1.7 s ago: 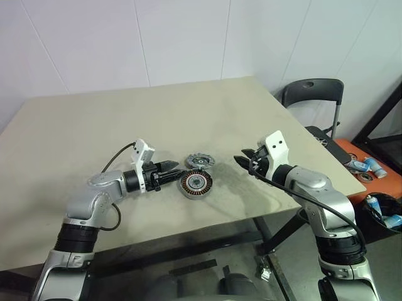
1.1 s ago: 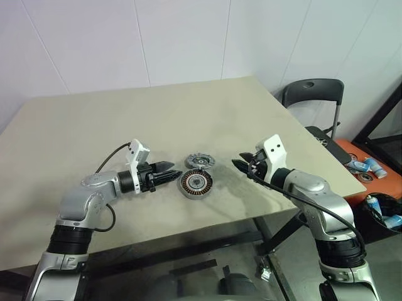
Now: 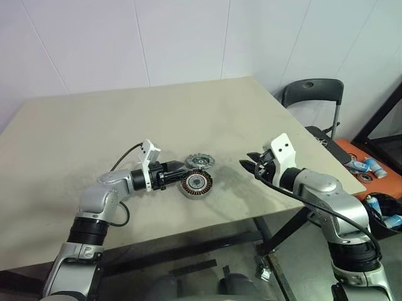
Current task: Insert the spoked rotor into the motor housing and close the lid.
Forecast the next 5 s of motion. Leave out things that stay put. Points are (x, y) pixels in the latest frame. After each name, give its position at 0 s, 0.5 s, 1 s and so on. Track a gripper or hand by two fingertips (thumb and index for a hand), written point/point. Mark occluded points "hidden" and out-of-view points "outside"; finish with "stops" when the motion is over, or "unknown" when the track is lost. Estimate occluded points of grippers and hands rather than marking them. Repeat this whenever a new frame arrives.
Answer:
right gripper: (239, 161)/(246, 154) (236, 161)/(244, 154) (233, 162)/(241, 155) (232, 161)/(239, 154) (232, 161)/(239, 154) (231, 161)/(238, 153) (231, 161)/(237, 154) stops

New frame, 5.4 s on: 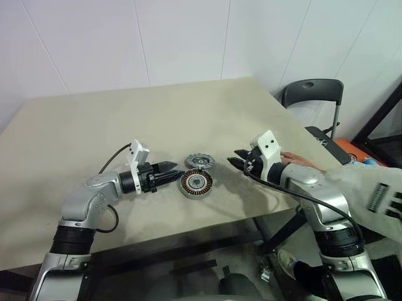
spoked metal rotor: hidden (239, 175) (238, 176) (239, 176) (238, 176) (237, 175) (236, 175) (230, 174) (213, 167) (196, 174) (197, 179)
left gripper: (185, 172)/(178, 164) (185, 173)/(178, 164) (186, 174)/(179, 166) (187, 176)/(180, 169) (184, 177)/(177, 169) (183, 177)/(177, 169) (184, 177)/(177, 168) (184, 175)/(177, 167) (180, 177)/(173, 169) (176, 190)/(167, 181) (178, 188)/(170, 179)
right gripper: (227, 158)/(234, 151) (232, 158)/(238, 150) (231, 163)/(234, 152) (239, 175)/(238, 164) (239, 179)/(237, 169) (239, 179)/(237, 169) (238, 176)/(236, 170) (231, 174)/(230, 170) (215, 166)/(213, 162) (198, 172)/(196, 167) (199, 178)/(197, 174)
human hand on the left: (280, 153)/(271, 158) (259, 162)/(246, 167) (350, 133)/(333, 138) outside outside outside outside outside outside outside outside

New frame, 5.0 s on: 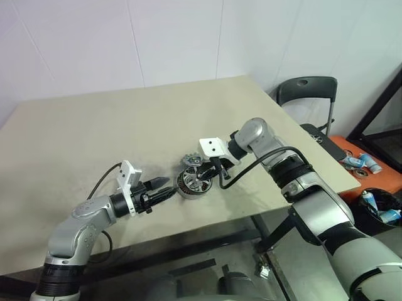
left gripper: (178, 188)/(170, 179) (178, 191)/(170, 181) (178, 196)/(170, 186) (182, 197)/(173, 186) (183, 197)/(175, 186) (183, 196)/(175, 185) (183, 198)/(173, 187) (184, 199)/(174, 188) (185, 199)/(175, 189) (179, 193)/(170, 183) (171, 184)/(163, 175)
right gripper: (199, 178)/(197, 174) (192, 177)/(190, 172) (191, 179)/(189, 175) (192, 180)/(190, 176) (193, 178)/(191, 174) (193, 175)/(191, 171) (195, 178)/(193, 174) (199, 182)/(195, 174) (203, 187)/(197, 174) (198, 178)/(194, 168) (192, 167)/(191, 162)

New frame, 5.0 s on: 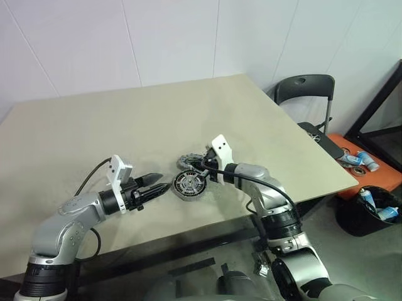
spoked metal rotor: (190, 183) (188, 184) (188, 184) (188, 184) (190, 183) (190, 183) (190, 183) (194, 181) (198, 179) (201, 177) (191, 176)
motor housing with copper coils: (189, 186) (188, 186) (188, 186) (187, 186) (188, 186) (189, 186) (189, 185) (192, 183) (196, 182) (199, 180) (190, 179)
round gray motor lid: (192, 162) (191, 162) (192, 163) (190, 163) (192, 162) (192, 162) (192, 162) (199, 162) (205, 163) (213, 164) (217, 170)
left gripper: (171, 184)/(163, 175) (170, 188)/(162, 179) (169, 190)/(161, 181) (169, 189)/(160, 181) (170, 189)/(161, 180) (174, 192)/(165, 183) (176, 193)/(167, 184) (177, 192)/(168, 183) (178, 190)/(169, 182) (179, 189)/(170, 181) (180, 194)/(170, 186)
right gripper: (192, 167)/(191, 162) (187, 173)/(188, 170) (187, 177)/(189, 174) (184, 179)/(187, 176) (199, 171)/(200, 166) (204, 179)/(203, 173) (206, 184)/(204, 177) (209, 184)/(206, 175) (211, 183)/(208, 174) (211, 181)/(209, 174) (197, 182)/(196, 176)

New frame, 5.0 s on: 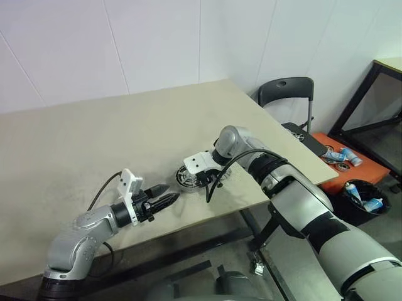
round gray motor lid: (217, 170) (220, 170) (225, 171) (224, 171) (221, 171) (221, 170) (217, 170) (217, 169) (218, 170) stops
left gripper: (180, 194)/(170, 186) (180, 192)/(170, 184) (180, 190)/(171, 181) (185, 186)/(177, 176) (186, 187)/(177, 177) (184, 188)/(176, 178) (183, 189)/(175, 178) stops
right gripper: (197, 182)/(196, 176) (205, 170)/(206, 164) (215, 155)/(219, 149) (234, 178)/(236, 180) (243, 178)/(247, 183) (233, 170)/(243, 182) (227, 168)/(236, 181) (216, 165)/(225, 180) (215, 164)/(225, 179) (222, 163)/(231, 178) (226, 168)/(230, 174)

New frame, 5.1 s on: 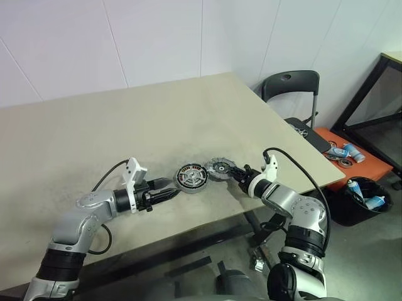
round gray motor lid: (221, 169) (215, 157) (203, 162) (199, 179) stops
left gripper: (181, 190)/(173, 180) (180, 187)/(173, 177) (180, 189)/(173, 179) (181, 187)/(173, 178) (181, 186)/(173, 177) (181, 187)/(172, 178) (179, 188)/(171, 179) (173, 186)/(165, 178) stops
right gripper: (227, 169)/(230, 173) (215, 157)/(216, 161) (201, 163)/(205, 158) (194, 169)/(197, 161) (195, 178)/(203, 164) (192, 181)/(201, 166) (188, 183)/(200, 168) (188, 185)/(200, 168) (187, 179)/(199, 166) (186, 169)/(198, 161) (183, 161)/(195, 154)

